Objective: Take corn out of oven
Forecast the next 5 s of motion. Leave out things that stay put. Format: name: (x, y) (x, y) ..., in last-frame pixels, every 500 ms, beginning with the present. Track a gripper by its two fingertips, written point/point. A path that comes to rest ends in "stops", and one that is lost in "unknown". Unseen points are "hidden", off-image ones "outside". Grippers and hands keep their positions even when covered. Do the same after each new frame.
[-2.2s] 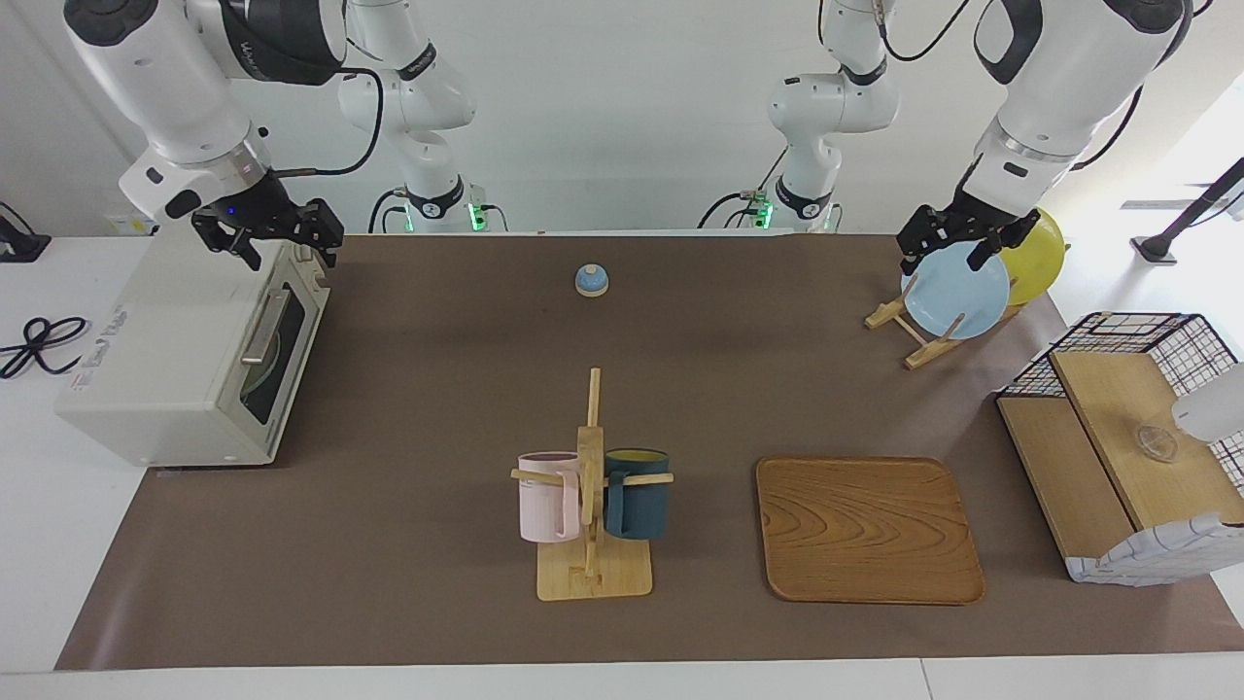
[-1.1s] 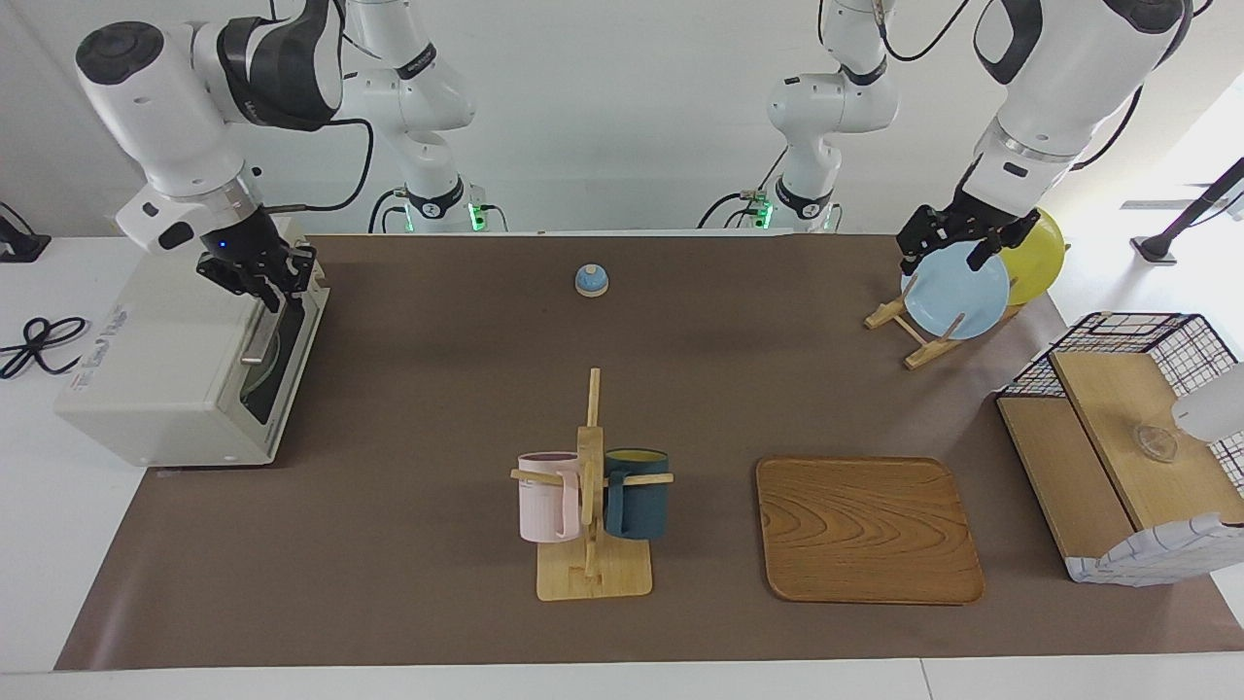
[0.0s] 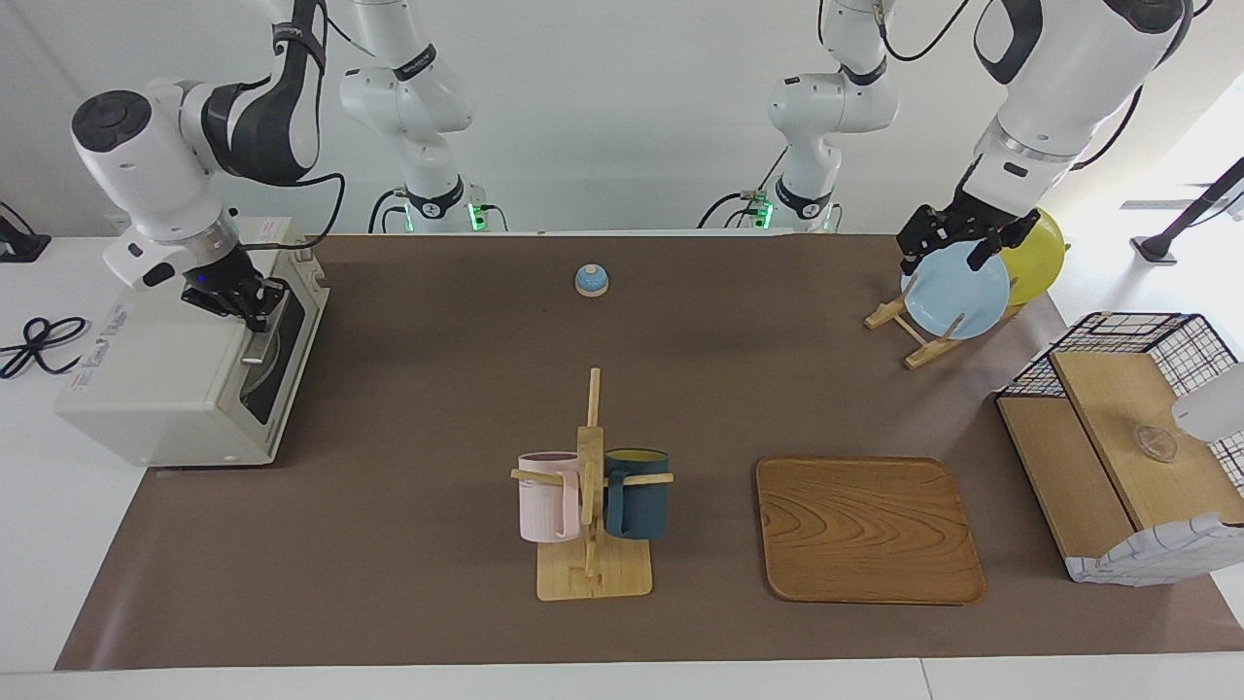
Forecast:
white toaster oven door: (282, 358) (289, 358) (312, 362) (334, 376) stops
pale green plate: hidden (247, 362) (251, 362) (263, 362) (273, 364) (275, 364) (276, 364) (276, 364) (276, 363) (291, 366) (379, 372)
yellow corn cob: hidden (250, 350) (258, 350) (274, 351) (287, 354) (288, 355) (288, 356) (288, 356) (288, 356) (295, 356) (364, 363)
robot's right gripper: (258, 327)/(258, 327) (290, 333)/(291, 333) (344, 357)/(345, 357) (382, 387)/(383, 387) (394, 404)/(394, 404) (424, 399)/(431, 398) (341, 346)/(365, 347) (324, 347)/(348, 349) (324, 354)/(350, 354) (333, 354)/(337, 354) (423, 350)/(424, 350)

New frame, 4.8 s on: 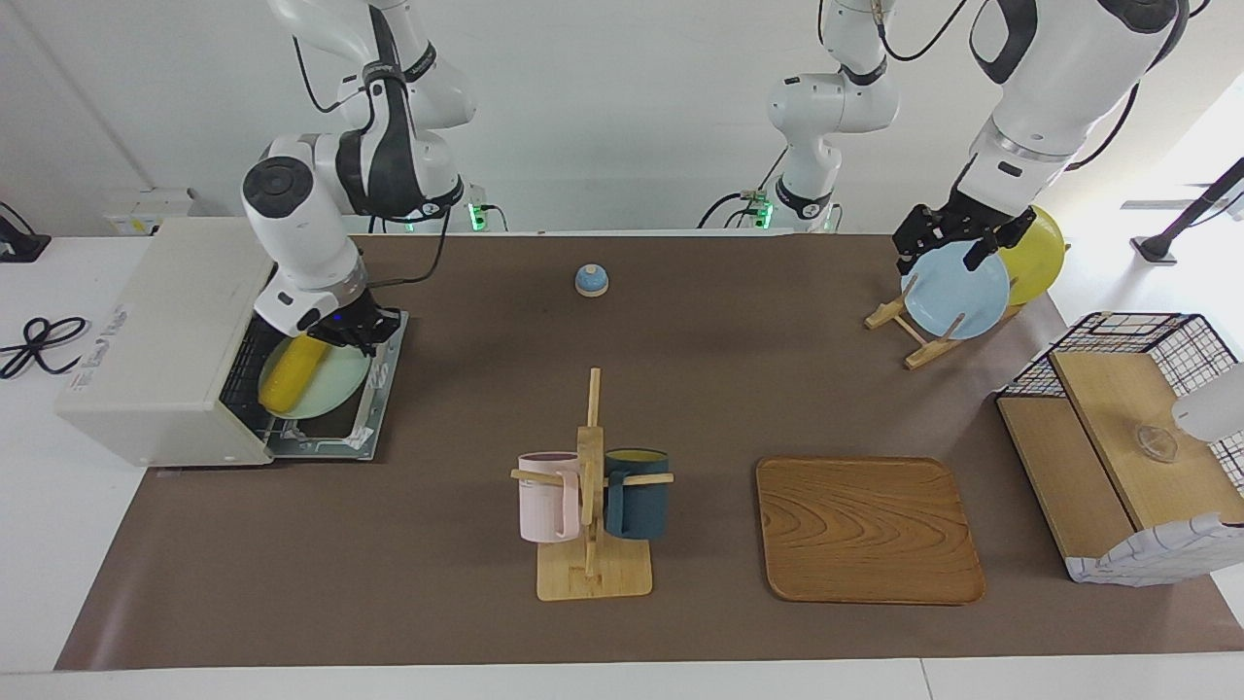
white toaster oven door: (340, 383) (340, 383) (340, 383) (340, 383) (340, 383) (340, 383) (340, 383) (337, 380) (326, 369) (282, 358) (282, 358)
pale green plate: (315, 373) (485, 370) (589, 375) (606, 379) stops
yellow corn cob: (301, 364) (467, 362) (575, 367) (607, 375) (594, 373) (604, 375) (604, 375) (599, 376) (599, 377) (599, 379) (641, 386)
robot's left gripper: (907, 270)/(969, 265) (907, 270)/(968, 265) (908, 270)/(970, 265) (909, 270)/(971, 265) (902, 270)/(965, 266) (834, 271)/(898, 272) (683, 281)/(741, 285) (587, 333)/(638, 339) (570, 361)/(619, 368) (578, 368)/(607, 372) (615, 370)/(645, 371)
robot's right gripper: (370, 353)/(373, 353) (540, 358)/(542, 358) (647, 373)/(648, 373) (647, 374)/(664, 377) (580, 387)/(580, 387) (470, 401)/(470, 401) (403, 402)/(404, 403) (392, 402)/(392, 402) (364, 371)/(365, 371) (275, 316)/(276, 316) (295, 288)/(309, 287)

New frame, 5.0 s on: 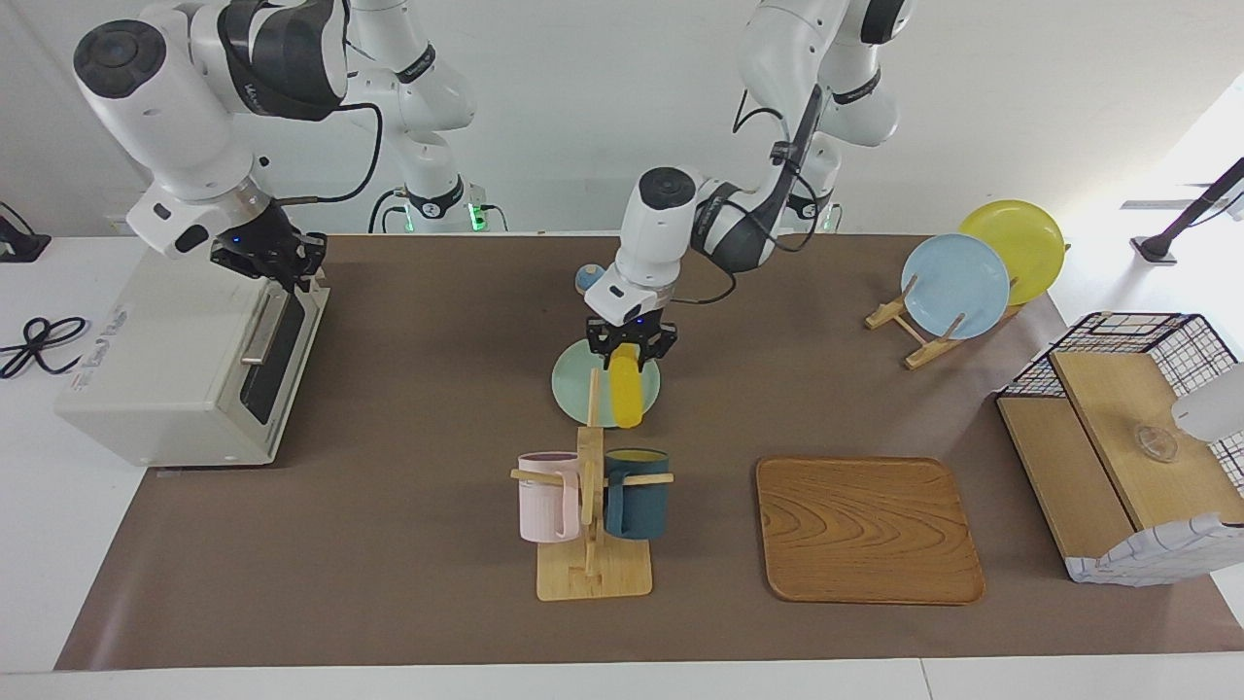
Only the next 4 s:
yellow corn cob: (626, 381) (789, 432) (863, 521) (874, 544) stops
robot's left gripper: (606, 370)/(636, 372) (772, 417)/(804, 415) (852, 511)/(883, 507) (851, 531)/(883, 531) (850, 514)/(907, 515) (914, 394)/(979, 393) (928, 244)/(996, 242) (924, 264)/(989, 260) unknown
robot's right gripper: (292, 288)/(303, 287) (282, 278)/(334, 274) (281, 272)/(351, 265) (273, 271)/(343, 265) stops

